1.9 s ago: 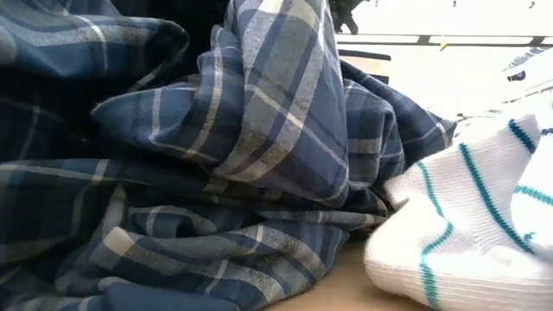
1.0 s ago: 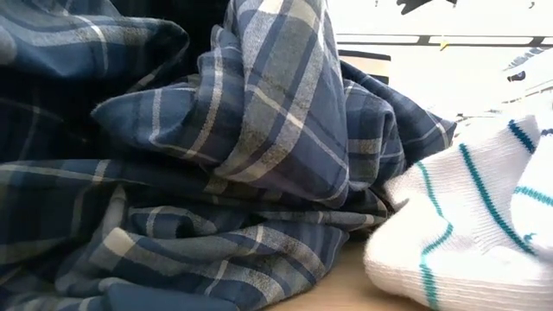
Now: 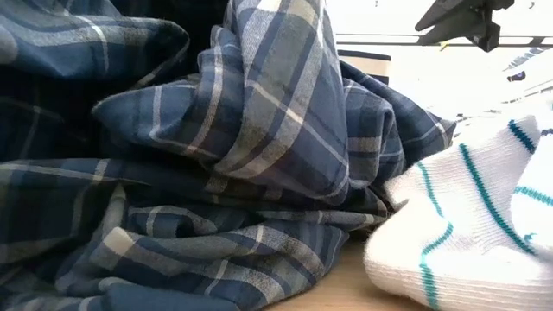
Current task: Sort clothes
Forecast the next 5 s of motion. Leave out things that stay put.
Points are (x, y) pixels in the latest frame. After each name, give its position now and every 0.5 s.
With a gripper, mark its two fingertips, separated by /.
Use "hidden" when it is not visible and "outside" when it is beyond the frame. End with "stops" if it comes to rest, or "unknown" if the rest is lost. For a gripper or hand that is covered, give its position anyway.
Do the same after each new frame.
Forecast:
blue plaid garment: (194, 155) (194, 155) (203, 138) (199, 122) (194, 114) (192, 118) (188, 138) (186, 143) stops
peach sock with red stripe: hidden hidden (314, 37) (337, 92) (367, 149) (396, 186) (393, 188) (389, 194) stops
robot's left gripper: (190, 142)/(190, 137) (223, 109)/(223, 109) (249, 5)/(249, 5) outside outside outside outside (276, 63)/(276, 63) (274, 87)/(277, 90) (258, 26)/(262, 29) (209, 2)/outside
robot's right gripper: (416, 29)/(418, 42) (398, 56)/(400, 69) (393, 82)/(395, 92) (396, 74)/(398, 83) stops

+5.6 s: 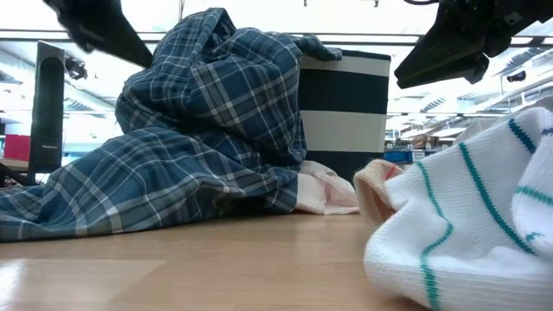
blue plaid garment: (186, 143) (189, 143) (192, 136) (195, 127) (199, 118) (235, 113) (233, 123) stops
robot's left gripper: (152, 69)/(154, 64) (153, 120)/(156, 112) (183, 148)/(187, 143) (235, 71)/(235, 71) outside outside (276, 64)/(276, 64) (291, 113)/(295, 112) (289, 67)/(293, 63) (255, 14)/(258, 8) (190, 41)/(192, 35)

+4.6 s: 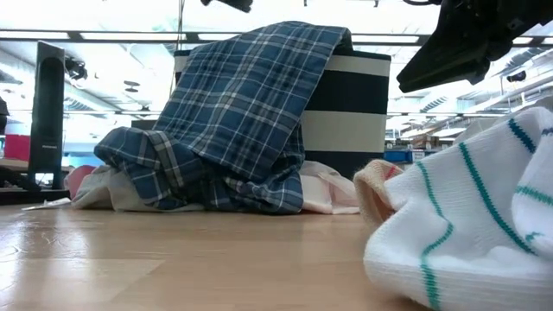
blue plaid garment: (233, 124) (233, 124) (236, 125) (239, 125) (238, 107) (236, 83) (234, 69) (228, 91) (222, 113) (221, 117) (221, 117)
robot's left gripper: (244, 14)/(246, 8) (182, 54)/(183, 50) (186, 123)/(188, 121) (211, 161)/(213, 159) (278, 60)/(278, 60) outside outside (297, 74)/(297, 74) (308, 138)/(309, 138) (298, 127)/(302, 126) (301, 68)/(303, 65)

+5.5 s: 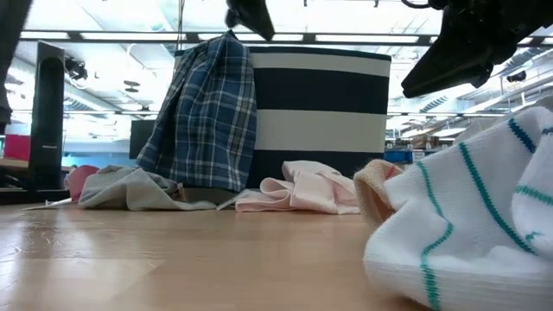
robot's left gripper: (266, 40)/(269, 37) (200, 37)/(202, 33) (172, 104)/(175, 103) (193, 119)/(194, 118) (227, 55)/(227, 55) outside (210, 2)/(210, 2) (178, 41)/(179, 41) (175, 76)/(179, 67) (181, 104)/(186, 102) (182, 134)/(190, 136)

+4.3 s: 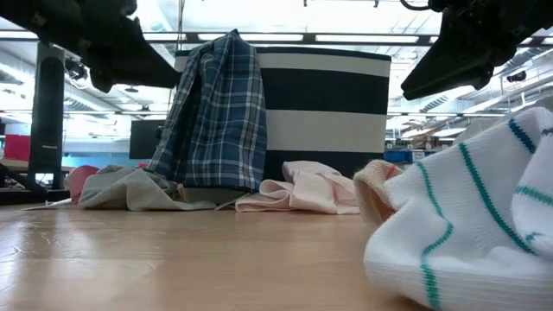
blue plaid garment: (228, 118) (229, 118) (230, 118) (232, 116) (244, 100) (253, 85) (241, 96) (222, 114) stops
robot's left gripper: (177, 87)/(181, 81) (181, 126)/(189, 128) (189, 143)/(189, 143) (225, 96)/(225, 96) (249, 46)/(249, 46) (257, 28)/(257, 28) (243, 41)/(243, 41) (212, 17)/(212, 17) (170, 27)/(170, 27) (145, 100)/(145, 100) (173, 130)/(173, 130)

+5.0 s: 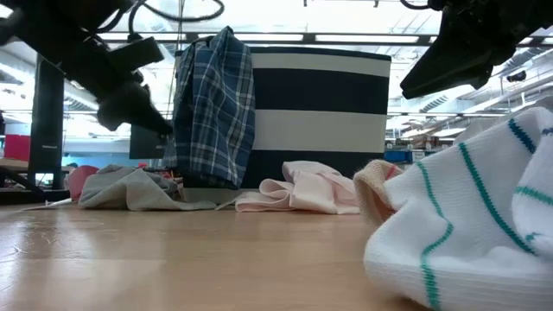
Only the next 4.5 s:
blue plaid garment: (226, 114) (232, 104) (246, 65) (254, 39) hidden hidden hidden hidden hidden hidden
robot's left gripper: (173, 130)/(173, 130) (218, 91)/(218, 91) (245, 28)/(245, 28) (261, 44)/(261, 44) (274, 110)/(274, 110) (262, 155)/(262, 155) (260, 111)/(260, 111) (232, 33)/(232, 33) outside (144, 53)/(144, 53)
robot's right gripper: (403, 88)/(405, 95) (403, 88)/(405, 95) (403, 88)/(405, 96) (402, 89)/(403, 96) (402, 90)/(404, 97) (402, 90)/(404, 97) (402, 89)/(404, 96) (402, 89)/(404, 96) (397, 82)/(400, 91) (418, 43)/(417, 54)

